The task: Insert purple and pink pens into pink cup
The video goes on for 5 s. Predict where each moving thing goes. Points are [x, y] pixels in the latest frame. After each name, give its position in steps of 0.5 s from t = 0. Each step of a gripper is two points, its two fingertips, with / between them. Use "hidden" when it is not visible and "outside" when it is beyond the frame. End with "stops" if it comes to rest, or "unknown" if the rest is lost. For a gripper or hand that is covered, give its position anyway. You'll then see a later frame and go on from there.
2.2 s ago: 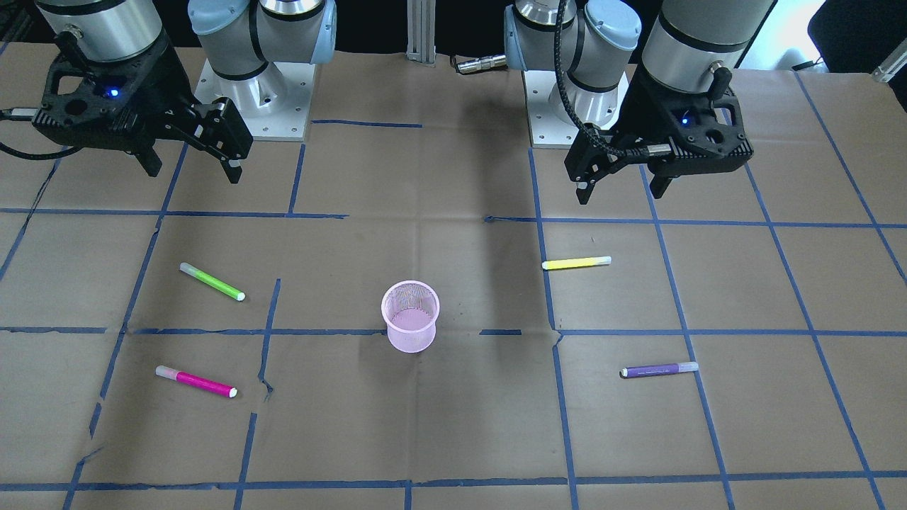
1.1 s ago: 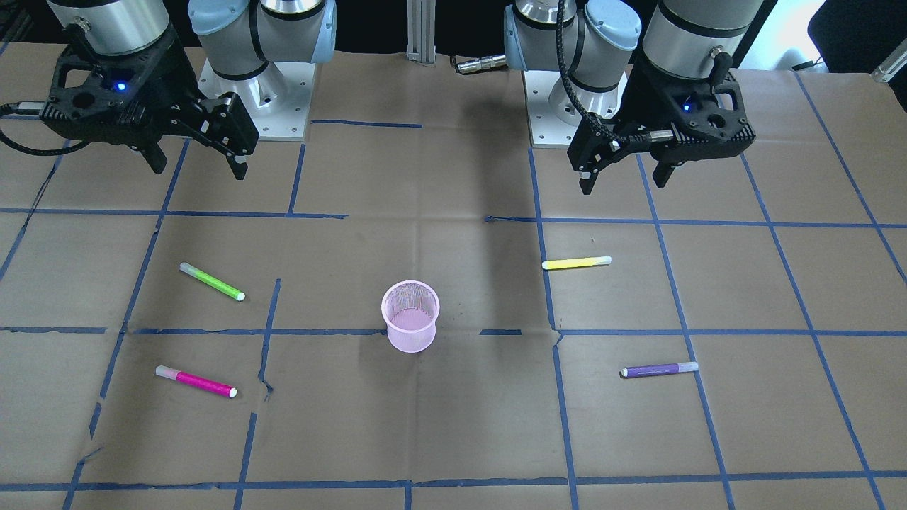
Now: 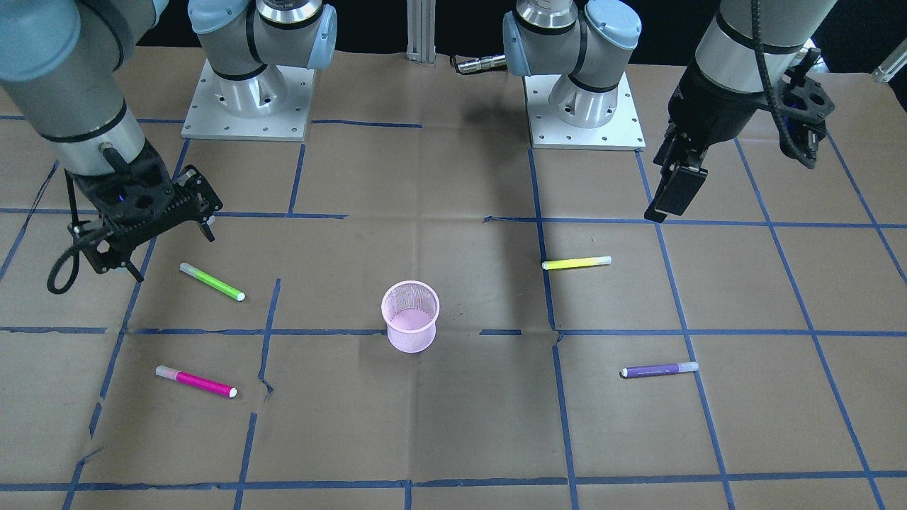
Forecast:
robot's left gripper: [658, 169]/[652, 220] [678, 181]/[701, 236] [730, 240]/[765, 297] [731, 294]/[765, 352] [695, 329]/[721, 385] [663, 346]/[685, 398] [643, 341]/[663, 391] stops
robot's right gripper: [208, 241]/[144, 276] [211, 312]/[167, 360] [214, 332]/[182, 382] [223, 345]/[194, 394] [230, 355]/[204, 401] [232, 367]/[208, 409] [238, 369]/[217, 407] [235, 373]/[218, 405] [231, 381]/[223, 396] [231, 381]/[223, 395] [225, 387]/[219, 397]

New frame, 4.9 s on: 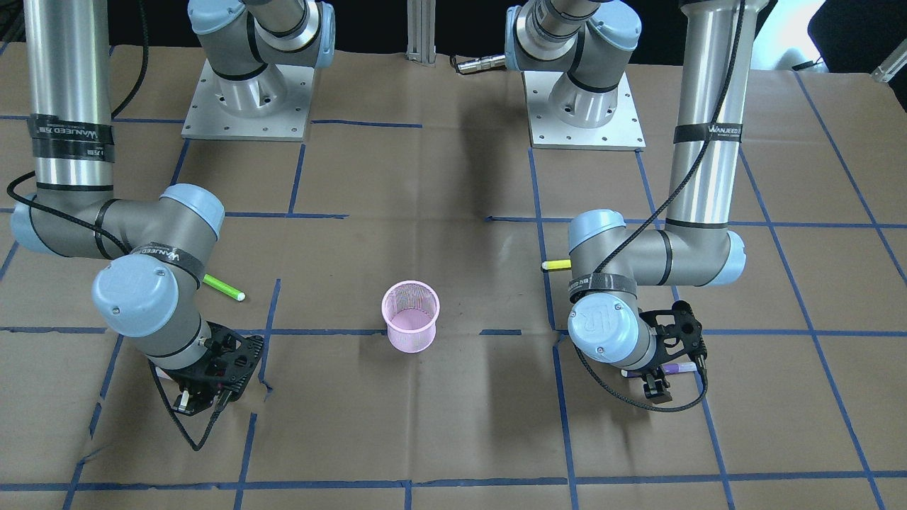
pink pen: [196, 381] [202, 385] [224, 363] [288, 345] [366, 330] [424, 317] [424, 309] [422, 305] [418, 310] [413, 316] [410, 320]
purple pen: [659, 370] [659, 370] [659, 370] [659, 369] [659, 368] [665, 363] [689, 345] [702, 325] [688, 299] [674, 272] [657, 252]
robot's left gripper: [648, 337]/[664, 385] [649, 338]/[666, 386] [650, 341]/[664, 384] [651, 349]/[661, 378] [651, 360]/[654, 370] [659, 360]/[661, 369] [682, 350]/[685, 360] [701, 321]/[704, 331] [697, 273]/[700, 283] [679, 255]/[681, 266] [650, 249]/[652, 260]
robot's right gripper: [226, 385]/[221, 395] [232, 391]/[226, 401] [288, 339]/[280, 350] [362, 305]/[355, 316] [432, 297]/[427, 308] [452, 300]/[448, 311] [449, 292]/[445, 302] [450, 290]/[445, 300] [450, 290]/[445, 299] [447, 296]/[441, 309] [443, 292]/[427, 324]

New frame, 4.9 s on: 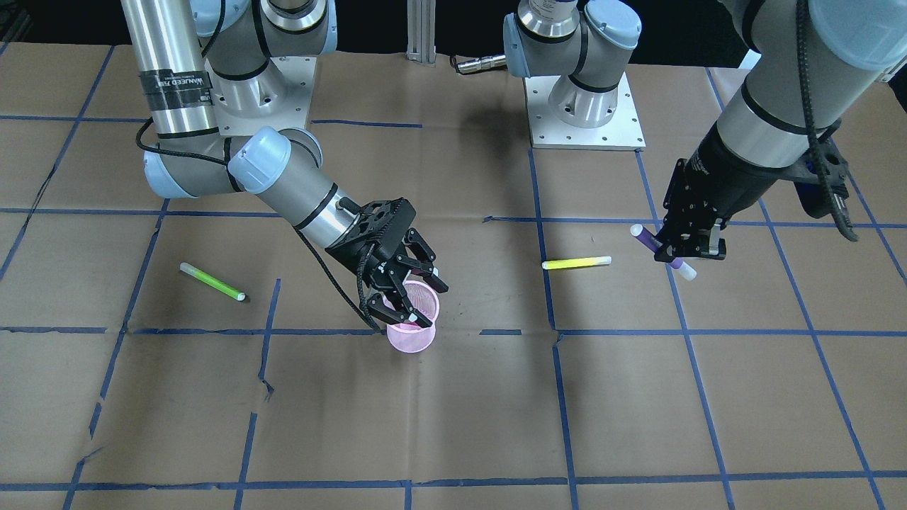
purple pen: [663, 251] [636, 257] [616, 261] [602, 264] [539, 281] [456, 297] [397, 292] [399, 292] [400, 293] [402, 298] [404, 305]
robot's left gripper: [657, 249]/[659, 260] [625, 254]/[627, 265] [619, 257]/[622, 268] [609, 261]/[612, 272] [549, 266]/[552, 278] [443, 298]/[445, 309] [391, 287]/[392, 298] [390, 288]/[390, 298] [395, 288]/[396, 297] [400, 285]/[401, 295] [409, 269]/[413, 316]
robot's right gripper: [443, 296]/[431, 320] [431, 291]/[406, 333] [375, 235]/[335, 280] [256, 193]/[189, 221] [206, 167]/[130, 167] [243, 167]/[170, 164] [237, 171]/[164, 169] [230, 168]/[157, 164] [232, 168]/[159, 161] stops

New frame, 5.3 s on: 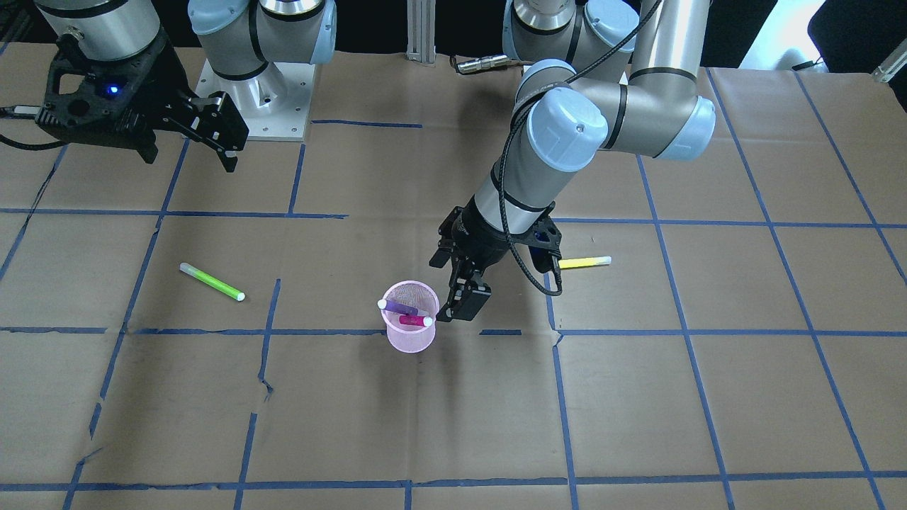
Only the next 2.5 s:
robot's left gripper: [431, 268]/[437, 318] [500, 254]/[491, 296] [564, 245]/[527, 275] [598, 233]/[538, 244] [627, 190]/[562, 190] [642, 163]/[576, 159]

